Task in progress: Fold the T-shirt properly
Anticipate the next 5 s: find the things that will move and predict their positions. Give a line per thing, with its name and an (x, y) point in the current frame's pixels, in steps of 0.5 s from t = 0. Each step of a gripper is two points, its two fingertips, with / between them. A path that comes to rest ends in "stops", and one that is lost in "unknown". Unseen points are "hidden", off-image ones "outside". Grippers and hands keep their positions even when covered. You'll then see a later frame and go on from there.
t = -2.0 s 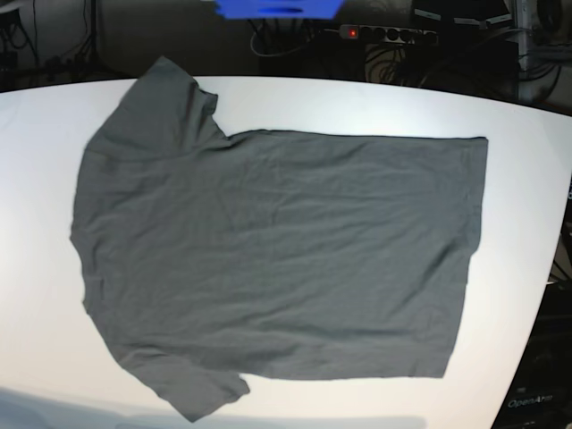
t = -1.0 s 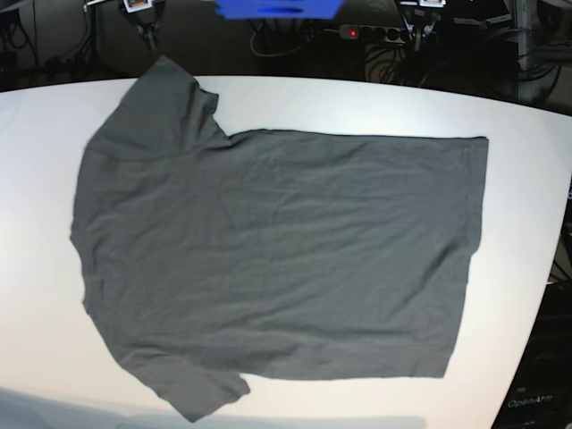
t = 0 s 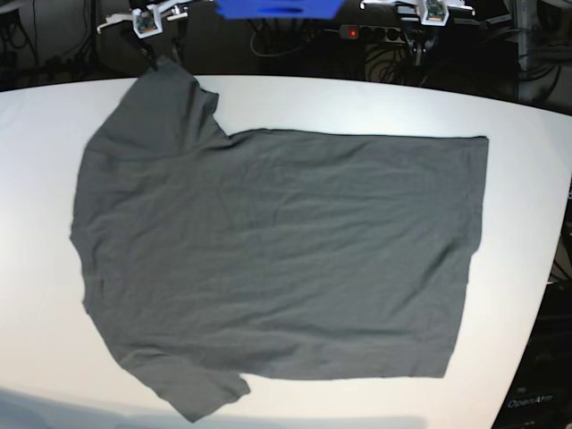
robot's left gripper: (413, 63)/(411, 63) (415, 69)/(414, 69) (415, 72)/(414, 72) (415, 72)/(414, 72) (429, 73)/(427, 73) (430, 73)/(429, 73) (430, 73)/(429, 73) (438, 73)/(437, 73) stops
robot's right gripper: (174, 62)/(153, 67) (188, 59)/(167, 64) (175, 59)/(154, 63) (163, 62)/(142, 64) (163, 63)/(142, 65) (165, 66)/(146, 65) (144, 66)/(127, 65) (156, 65)/(139, 65) (163, 70)/(141, 69) stops

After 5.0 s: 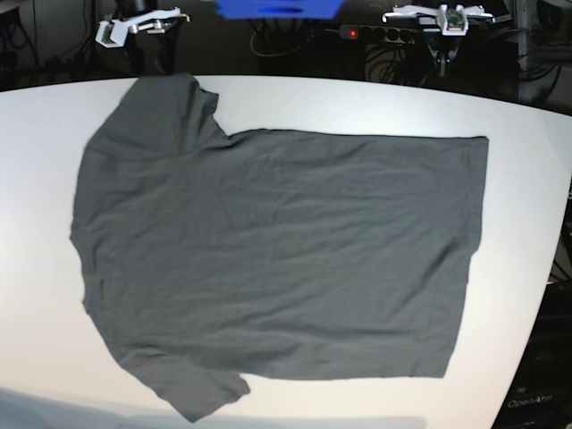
robot's left gripper: (438, 74)/(437, 74) (438, 74)/(437, 74) (437, 78)/(436, 78) (443, 84)/(442, 84) (469, 126)/(467, 126) (526, 140)/(522, 140) (527, 142)/(497, 140) (523, 154)/(483, 153) (506, 162)/(468, 163) (494, 169)/(456, 168) (491, 166)/(452, 166)
robot's right gripper: (161, 72)/(138, 70) (170, 71)/(148, 71) (159, 73)/(159, 73) stops

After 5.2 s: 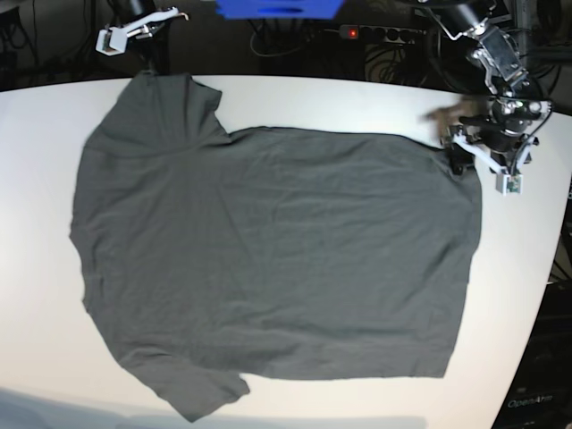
grey T-shirt: (264, 248) (264, 249) (264, 249) (264, 249) (264, 250) (265, 251) (268, 257) (270, 267) (269, 278) (267, 285) (265, 287)
robot's left gripper: (486, 166)/(454, 165) (471, 167)/(468, 167) (471, 167)/(468, 167) (471, 167)/(468, 167) (474, 157)/(471, 157) (475, 159)/(472, 159) (478, 163)/(475, 162) (498, 191)/(495, 191) (495, 208)/(492, 208) (481, 237)/(478, 238) (445, 262)/(441, 261)
robot's right gripper: (158, 75)/(157, 75) (158, 75)/(157, 75) (157, 74)/(156, 74) (143, 76)/(142, 76) (124, 91)/(123, 92) (105, 128)/(104, 128) (109, 178)/(108, 178) (108, 203)/(107, 203) (97, 234)/(96, 235) (95, 248)/(94, 248) (119, 256)/(117, 256)

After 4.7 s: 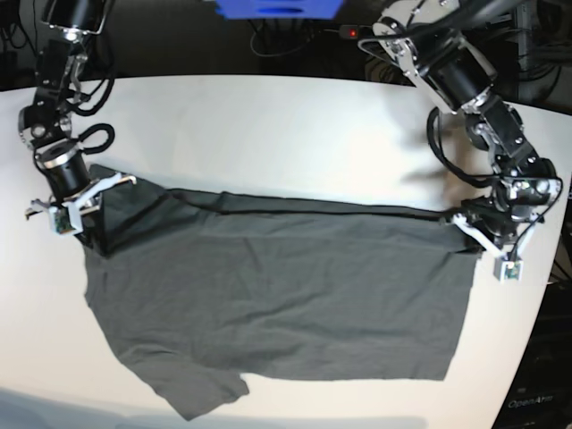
robot's left gripper: (474, 247)/(471, 246) (451, 282)/(447, 282) (475, 268)/(471, 268) (475, 273)/(472, 273) (476, 276)/(473, 276) (483, 291)/(480, 291) (483, 290)/(480, 289) (483, 286)/(480, 286) stops
robot's right gripper: (100, 252)/(98, 252) (115, 273)/(114, 274) (115, 276)/(114, 276) (118, 276)/(117, 276) (120, 301)/(119, 301) (123, 297)/(122, 297) (124, 303)/(123, 303) (132, 294)/(131, 294) (132, 294)/(131, 294) (146, 290)/(120, 295) (150, 270)/(121, 275)

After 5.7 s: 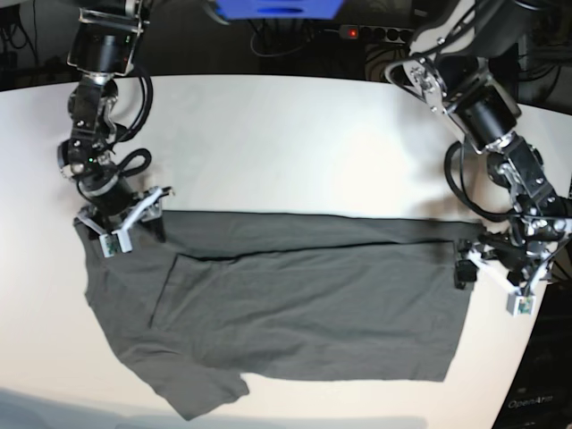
robot's left gripper: (507, 283)/(460, 282) (496, 276)/(449, 275) (484, 273)/(438, 272) (491, 253)/(445, 250) (487, 258)/(440, 248) (451, 287)/(409, 256) (452, 283)/(416, 245) (457, 286)/(424, 246) (450, 273)/(422, 230) (449, 274)/(421, 231) (450, 283)/(422, 239)
robot's right gripper: (158, 242)/(129, 249) (157, 243)/(128, 249) (164, 245)/(136, 253) (159, 246)/(140, 251) stops

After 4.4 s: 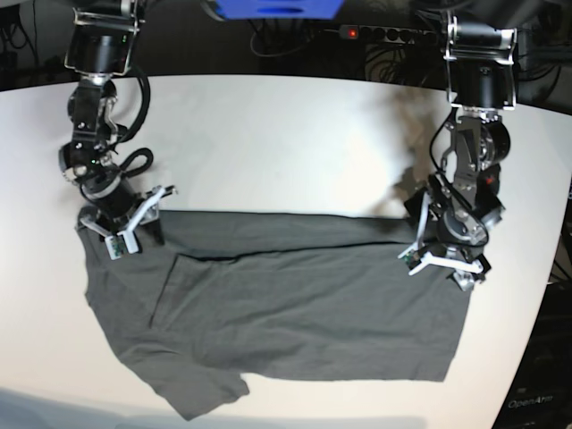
robot's left gripper: (449, 273)/(421, 231) (450, 283)/(422, 239) (449, 284)/(421, 240) (450, 285)/(422, 243) (443, 290)/(415, 246) (442, 283)/(414, 241) (430, 262)/(426, 256) (437, 263)/(436, 261) (441, 297)/(439, 295) (438, 313)/(437, 311) (453, 297)/(452, 295)
robot's right gripper: (159, 244)/(141, 249) (159, 242)/(141, 247) (159, 241)/(141, 246) (159, 240)/(141, 245) (159, 240)/(141, 245) (160, 234)/(141, 239) (160, 232)/(142, 238) (160, 228)/(142, 234) (160, 228)/(142, 233) (161, 223)/(143, 229) (161, 223)/(143, 229)

